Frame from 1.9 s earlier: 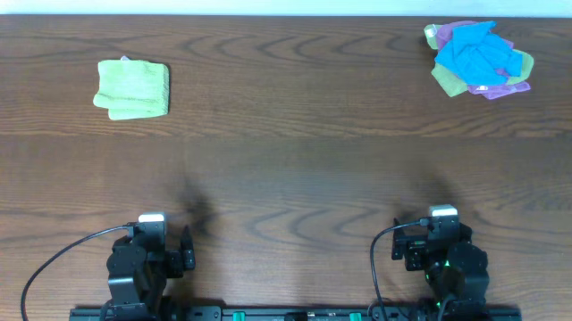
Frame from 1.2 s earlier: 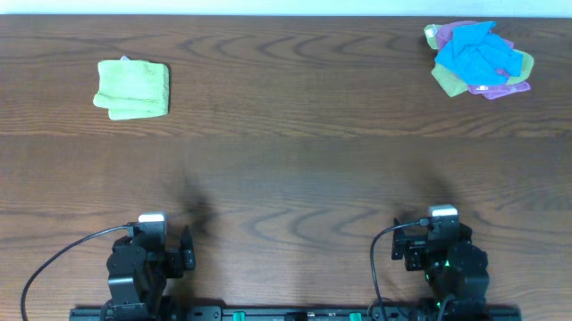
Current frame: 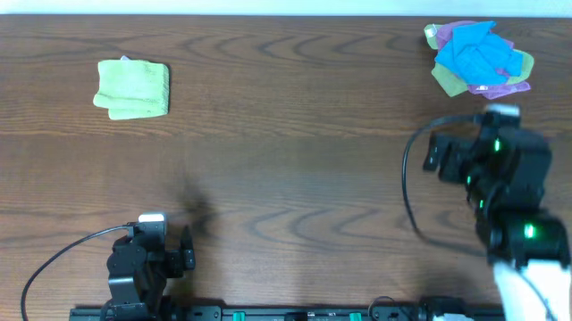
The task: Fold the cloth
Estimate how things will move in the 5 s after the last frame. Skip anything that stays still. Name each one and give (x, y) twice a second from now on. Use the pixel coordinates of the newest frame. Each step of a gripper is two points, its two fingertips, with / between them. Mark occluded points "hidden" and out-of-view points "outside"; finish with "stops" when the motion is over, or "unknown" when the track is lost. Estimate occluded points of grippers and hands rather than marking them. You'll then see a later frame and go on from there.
blue cloth: (478, 54) (478, 54) (478, 54) (478, 54) (480, 51) (483, 46) (486, 41) (440, 66) (354, 103) (302, 120) (290, 128)
robot's right gripper: (433, 130)/(486, 139) (490, 60)/(540, 79) (510, 29)/(560, 49) (487, 33)/(530, 50) (465, 45)/(500, 62) (459, 56)/(481, 69) (474, 50)/(474, 50) (442, 57)/(442, 57) (343, 99)/(343, 99) (276, 141)/(303, 128) (270, 143)/(300, 127)

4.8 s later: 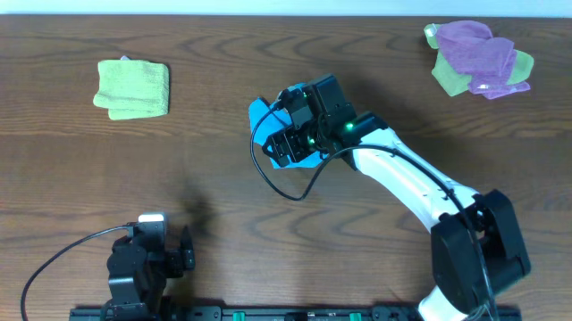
blue cloth: (290, 128) (290, 128) (290, 128) (289, 129) (288, 131) (264, 146) (271, 141) (311, 109) (320, 107) stops
robot's right gripper: (264, 150)/(292, 134) (271, 121)/(300, 107) (264, 131)/(288, 120) (259, 139)/(281, 129) (269, 138)/(269, 138) (236, 153)/(236, 153) (242, 147)/(242, 147) (318, 83)/(318, 83) (349, 76)/(365, 71) (330, 90)/(365, 78) (276, 123)/(301, 107)

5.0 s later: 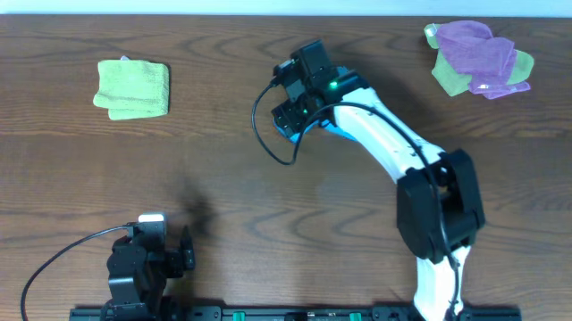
blue cloth: (323, 106) (323, 106) (323, 106) (325, 105) (320, 107) (285, 124) (257, 140) (252, 147) (248, 154) (245, 159) (245, 159)
robot's right gripper: (276, 123)/(301, 107) (281, 133)/(289, 127) (275, 138)/(296, 124) (282, 135)/(302, 121) (292, 130)/(301, 124) (272, 128)/(272, 128) (213, 168)/(213, 168) (199, 150)/(213, 132) (281, 128)/(305, 120) (283, 151)/(304, 148) (287, 158)/(291, 158)

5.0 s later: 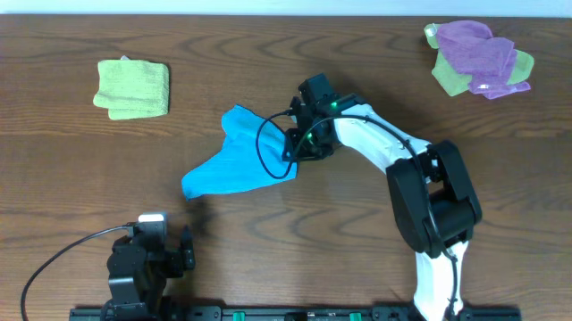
blue cloth: (245, 159) (272, 131) (309, 99) (300, 115) (274, 143) (274, 143) (274, 143) (274, 143) (272, 146) (258, 166) (256, 167)
robot's left gripper: (145, 227)/(188, 227) (167, 211)/(207, 216) (173, 208)/(211, 214) (173, 206)/(211, 213) (173, 206)/(211, 213) (173, 207)/(211, 213) (173, 207)/(211, 213) (173, 207)/(211, 213) (171, 204)/(209, 210) stops
robot's right gripper: (285, 158)/(293, 158) (310, 110)/(310, 110) (329, 62)/(329, 62) (261, 120)/(271, 114) (249, 143)/(267, 126) (255, 143)/(271, 132) (238, 154)/(257, 146) (228, 181)/(246, 172) (228, 186)/(228, 186) (216, 225)/(228, 209) (237, 153)/(254, 141)

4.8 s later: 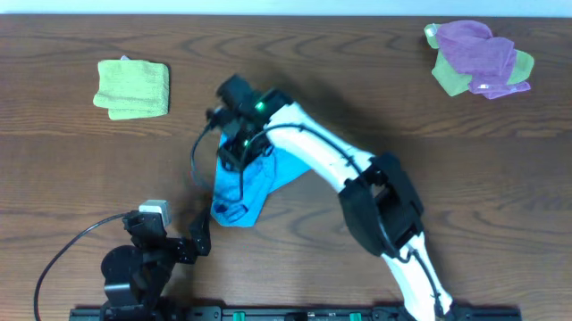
blue cloth: (256, 167) (256, 167) (256, 167) (256, 166) (264, 165) (290, 168) (290, 168) (290, 168) (290, 168) (292, 165) (317, 144)
robot's left gripper: (170, 204)/(208, 210) (170, 201)/(209, 208) (169, 201)/(208, 208) (169, 201)/(208, 208) (161, 201)/(201, 205) (160, 204)/(200, 206) (161, 205)/(200, 205) stops
robot's right gripper: (225, 167)/(240, 154) (262, 165)/(285, 155) (258, 164)/(282, 153) (262, 165)/(275, 159) (297, 156)/(297, 156) (317, 171)/(350, 162) (326, 140)/(355, 134) (316, 165)/(342, 158) (321, 171)/(333, 168) (333, 154)/(333, 154) (362, 101)/(362, 101)

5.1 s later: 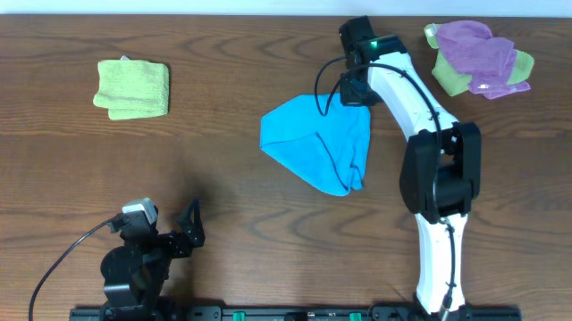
blue cloth: (323, 139) (325, 139) (326, 138) (326, 139) (323, 141) (315, 147) (303, 159) (298, 164) stops
robot's right gripper: (364, 99)/(364, 99) (346, 87)/(371, 84) (317, 129)/(337, 123) (313, 148)/(327, 144) (305, 153)/(305, 153) (260, 189)/(260, 189) (224, 220)/(239, 207) (244, 157)/(261, 148) (312, 128)/(334, 118) (347, 121)/(371, 114) (339, 120)/(361, 115)

